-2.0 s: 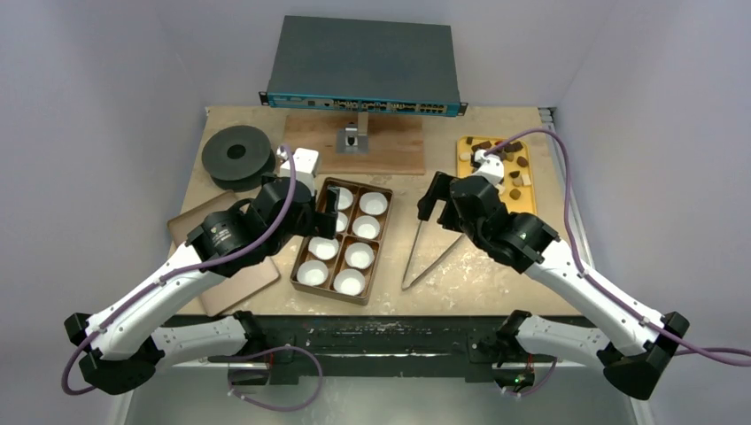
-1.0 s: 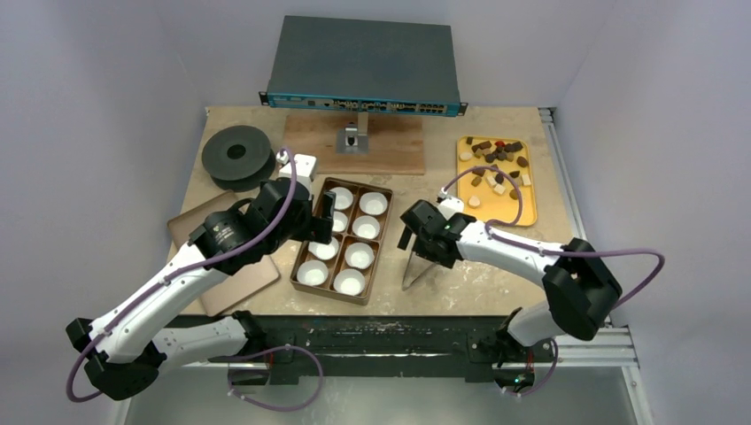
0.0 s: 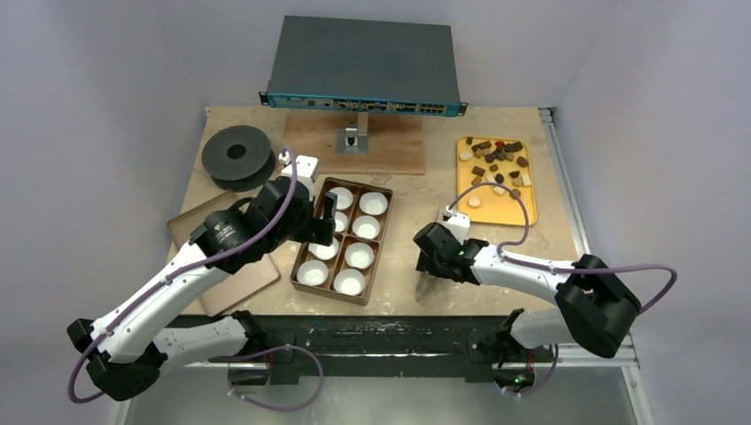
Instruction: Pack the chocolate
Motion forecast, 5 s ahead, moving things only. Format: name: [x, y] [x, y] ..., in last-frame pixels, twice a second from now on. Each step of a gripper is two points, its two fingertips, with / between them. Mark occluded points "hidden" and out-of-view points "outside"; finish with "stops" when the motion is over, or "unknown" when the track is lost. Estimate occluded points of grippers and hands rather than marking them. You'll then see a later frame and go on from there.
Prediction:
metal tongs: [429, 255] [419, 262] [417, 261] [417, 261] [421, 246] [448, 205] [476, 198] [478, 205] [478, 212] [479, 213] [479, 219]
robot's right gripper: [422, 264]/[442, 268] [405, 276]/[432, 274] [400, 277]/[430, 279] [403, 271]/[429, 274] [409, 253]/[425, 255] [436, 211]/[451, 214] [463, 209]/[479, 213] [465, 217]/[481, 221] [467, 219]/[477, 222] [467, 221]/[480, 225] [467, 227]/[480, 230]

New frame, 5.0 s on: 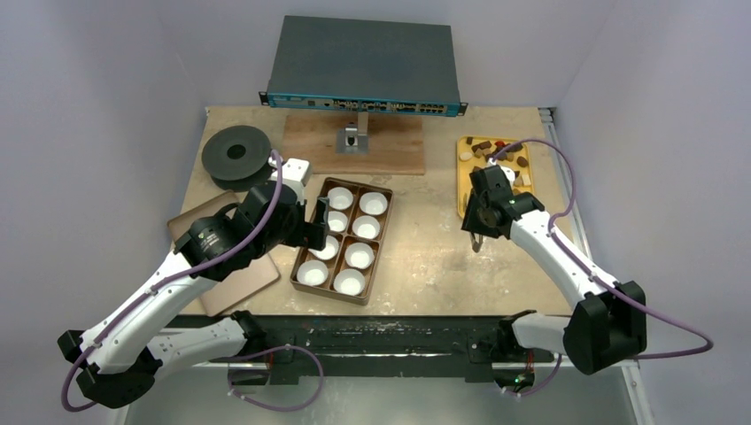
metal tongs: [479, 220] [477, 217] [463, 203] [400, 207] [354, 213] [350, 211] [354, 205] [421, 194] [471, 191] [477, 189] [476, 188]
round white chocolate: hidden hidden [455, 180] [385, 183] [338, 195] [337, 197] stops
robot's left gripper: [290, 220]/[327, 228] [290, 220]/[328, 228] [288, 215]/[326, 223] [261, 212]/[302, 214] [253, 227]/[293, 227] [254, 226]/[294, 227] [259, 225]/[298, 227] [266, 221]/[304, 224] [272, 220]/[309, 224] stops
robot's right gripper: [467, 227]/[480, 230] [468, 228]/[478, 231] [468, 205]/[477, 207] [393, 213]/[402, 212] [351, 219]/[360, 217] [347, 215]/[360, 212] [349, 210]/[365, 207] [410, 199]/[427, 199] [463, 201]/[478, 204] [467, 200]/[480, 204] [468, 195]/[478, 198]

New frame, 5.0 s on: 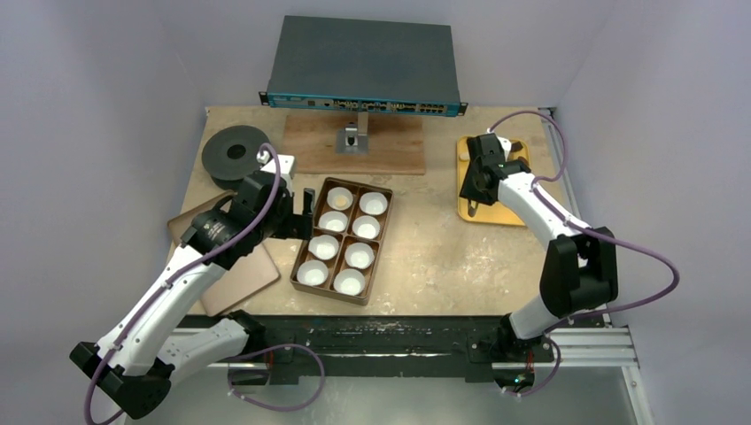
metal tongs: [476, 188] [471, 191] [465, 193] [436, 199] [375, 212] [351, 227] [353, 226] [381, 207] [435, 189] [491, 188] [499, 188]
light brown rectangular chocolate: hidden hidden hidden [423, 179] [356, 193] [334, 212] [336, 221] stops
robot's right gripper: [467, 195]/[478, 198] [470, 196]/[477, 198] [476, 190]/[483, 193] [430, 207]/[437, 207] [369, 217]/[377, 215] [351, 233]/[358, 230] [348, 231]/[360, 228] [356, 219]/[370, 215] [433, 193]/[448, 195] [486, 199]/[500, 203] [490, 198]/[503, 203]

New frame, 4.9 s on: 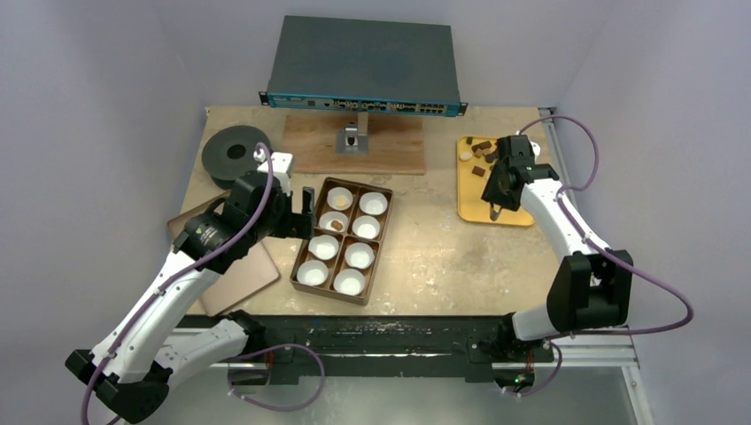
metal tongs: [499, 188] [503, 188] [502, 196] [503, 198] [501, 205] [502, 206] [503, 207] [499, 208] [485, 201] [428, 206] [401, 213]
square white chocolate: hidden hidden hidden hidden hidden hidden hidden hidden [482, 182] [414, 186] [389, 194]
robot's right gripper: [490, 199]/[503, 204] [495, 197]/[507, 202] [494, 203]/[505, 208] [493, 207]/[504, 212] [492, 211]/[504, 216] [494, 210]/[505, 215] [493, 214]/[505, 219] [495, 213]/[503, 217] [479, 207]/[487, 209] [422, 210]/[430, 211] [386, 220]/[394, 219]

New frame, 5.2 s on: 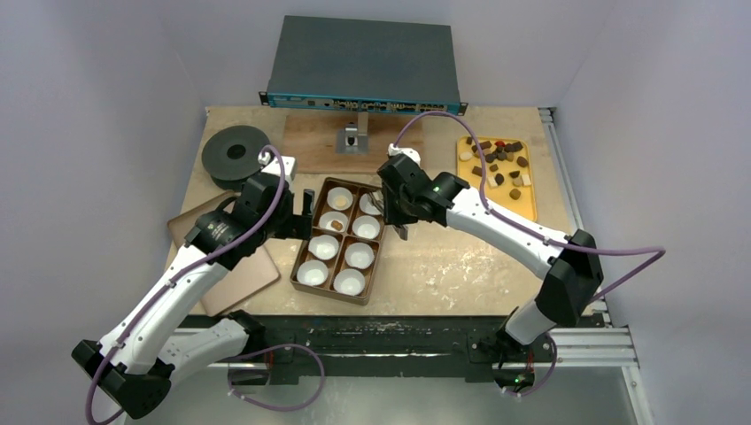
metal tongs: [388, 216] [393, 209] [431, 197] [474, 189] [480, 187] [480, 182] [477, 181] [467, 181] [416, 206] [392, 227] [385, 234]
dark brown rectangular chocolate: [479, 170] [479, 170] [479, 170] hidden hidden hidden hidden [462, 165] [402, 186] [376, 209] [368, 224]
robot's right gripper: [386, 217]/[394, 217] [383, 215]/[395, 215] [424, 193]/[438, 195] [474, 198]/[488, 203] [470, 197]/[484, 202] [471, 188]/[484, 193] [473, 189]/[482, 192] [465, 183]/[474, 185] [420, 208]/[429, 209] [383, 240]/[393, 238] [381, 239]/[396, 237]

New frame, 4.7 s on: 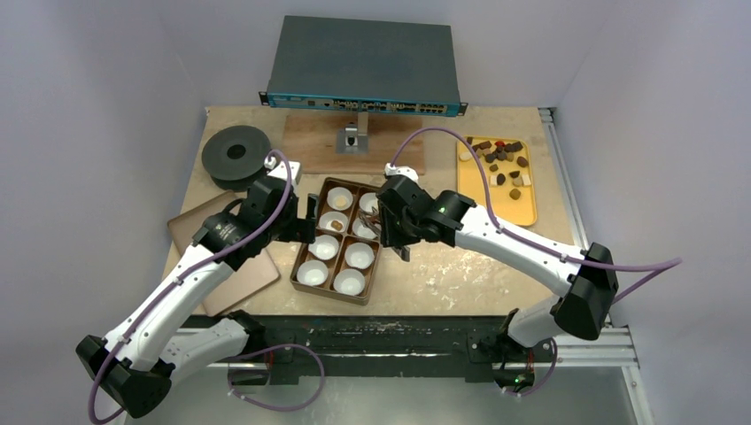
metal tongs: [385, 236] [385, 233] [447, 188] [483, 187] [506, 187] [513, 192] [517, 197] [519, 198] [520, 201] [519, 203] [518, 208]
robot's right gripper: [382, 239]/[394, 237] [380, 236]/[395, 234] [437, 192]/[454, 196] [476, 193]/[493, 199] [499, 198]/[514, 204] [504, 200]/[518, 207] [508, 207]/[519, 214] [508, 208]/[516, 213] [508, 209]/[515, 212] [507, 210]/[520, 218] [509, 212]/[522, 220]

